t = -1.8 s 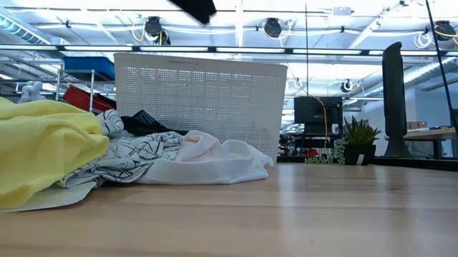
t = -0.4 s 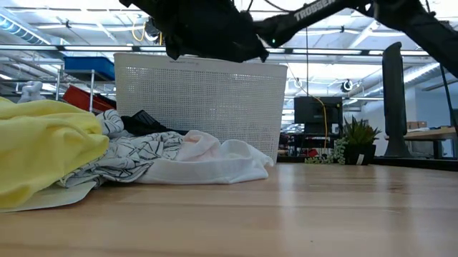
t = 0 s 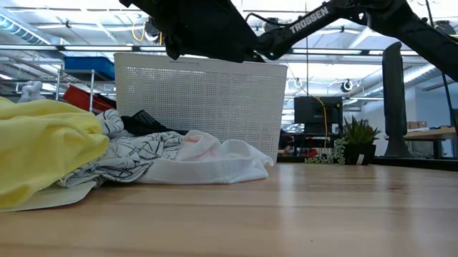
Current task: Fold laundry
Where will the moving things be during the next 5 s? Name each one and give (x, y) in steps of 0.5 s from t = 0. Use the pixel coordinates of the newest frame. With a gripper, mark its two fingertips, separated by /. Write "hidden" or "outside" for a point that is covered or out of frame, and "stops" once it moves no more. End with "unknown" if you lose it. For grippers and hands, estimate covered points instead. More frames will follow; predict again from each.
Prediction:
yellow shirt: (37, 146) (37, 146) (37, 146) (37, 146) (37, 146) (37, 146) (37, 146) (37, 146) (38, 144) (40, 139) (41, 135)
robot's left gripper: (248, 49)/(258, 33) (248, 49)/(259, 32) (246, 48)/(256, 31) (238, 48)/(246, 32) (238, 47)/(246, 31) (243, 40)/(253, 20) (171, 84)/(179, 73) (120, 101)/(120, 96) (64, 99)/(52, 84) (64, 112)/(62, 102) (73, 114)/(73, 114)
robot's right gripper: (190, 89)/(193, 95) (197, 57)/(202, 71) (191, 52)/(191, 54) (178, 121)/(178, 121) (185, 75)/(185, 75) outside outside outside (327, 10)/(327, 10) (333, 37)/(318, 57) (337, 34)/(317, 59)

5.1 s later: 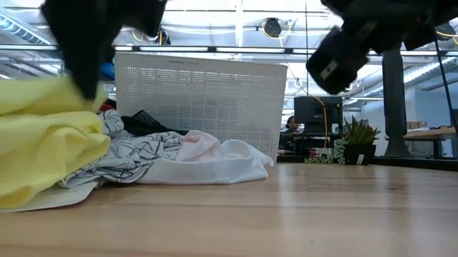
yellow shirt: (41, 134) (188, 79) (273, 56) (266, 79) (259, 101) (256, 111) (262, 112) (288, 116) (315, 121) (335, 125) (329, 127)
white garment with black line pattern: (118, 153) (127, 159) (132, 162) stops
robot's left gripper: (93, 93)/(93, 92) outside outside outside outside outside outside outside outside outside outside
robot's right gripper: (343, 22)/(322, 48) outside outside (375, 18)/(361, 34) (357, 96)/(346, 94) (330, 133)/(320, 125) (314, 124)/(304, 115) (314, 101)/(314, 101) (405, 3)/(405, 3) (455, 2)/(455, 2) (447, 37)/(447, 37)

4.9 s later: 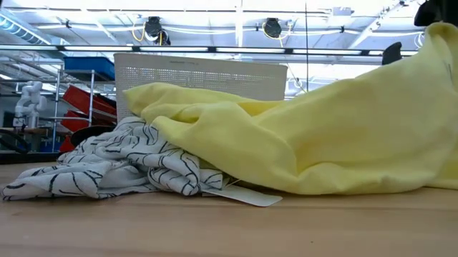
yellow shirt: (329, 127) (329, 127) (329, 127) (325, 114) (315, 96) (297, 96) (293, 125) (288, 136) stops
robot's left gripper: outside outside (362, 164)/(392, 161) (344, 181)/(350, 182) outside outside (224, 36)/(223, 32) (204, 75)/(200, 71) outside (275, 76)/(276, 73) (257, 105)/(254, 110)
robot's right gripper: (454, 38)/(454, 38) (435, 38)/(435, 38) (424, 38)/(424, 38) (418, 36)/(418, 36) (413, 35)/(413, 35) (418, 17)/(418, 17) (430, 70)/(430, 70) (431, 107)/(431, 107) (407, 109)/(407, 109) stops

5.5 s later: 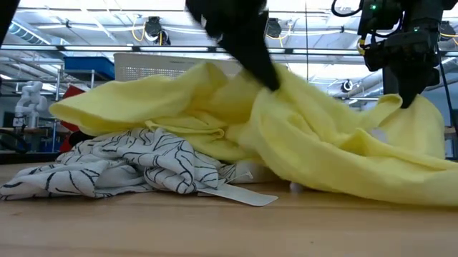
yellow shirt: (286, 132) (289, 105) (294, 99) (296, 147) (297, 157) (297, 157) (297, 157) (297, 157) (298, 149) (302, 109) (310, 91)
robot's left gripper: (277, 80)/(277, 80) outside outside (251, 57)/(249, 43) (305, 50)/(310, 46) (303, 86)/(305, 95) (296, 78)/(295, 85) (287, 97)/(285, 105) (294, 113)/(294, 114) outside outside
robot's right gripper: (406, 107)/(406, 107) (406, 107)/(406, 107) (407, 106)/(407, 106) (408, 106)/(408, 106) (407, 106)/(407, 106) (406, 106)/(406, 106) (407, 106)/(407, 106) (407, 106)/(407, 106) (406, 106)/(406, 106) (396, 19)/(396, 19) outside

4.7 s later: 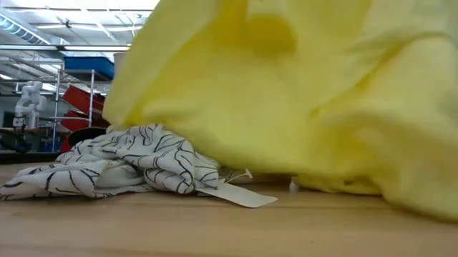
yellow shirt: (304, 93) (313, 89) (322, 86) (302, 84) (322, 75) (309, 75) (307, 76) (311, 79) (310, 82) (301, 84) (292, 85)

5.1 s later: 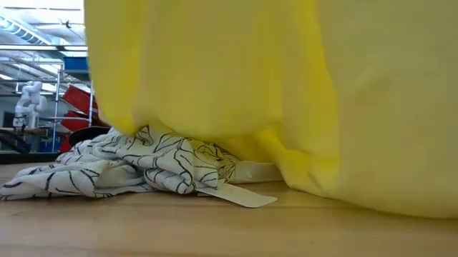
yellow shirt: (290, 86) (308, 118) (305, 142) (304, 151) (304, 152) (304, 152) (304, 153) (305, 153) (307, 152) (320, 142) (333, 132)
robot's left gripper: outside outside (215, 58)/(216, 54) (237, 7)/outside outside outside outside outside outside outside outside
robot's right gripper: outside (425, 9)/(425, 9) (397, 105)/(397, 105) (382, 106)/(382, 106) (375, 104)/(375, 104) (365, 113)/(365, 113) (357, 113)/(357, 113) (389, 140)/(389, 140) (381, 143)/(384, 152) (413, 160)/(419, 171) (408, 186)/(412, 186)

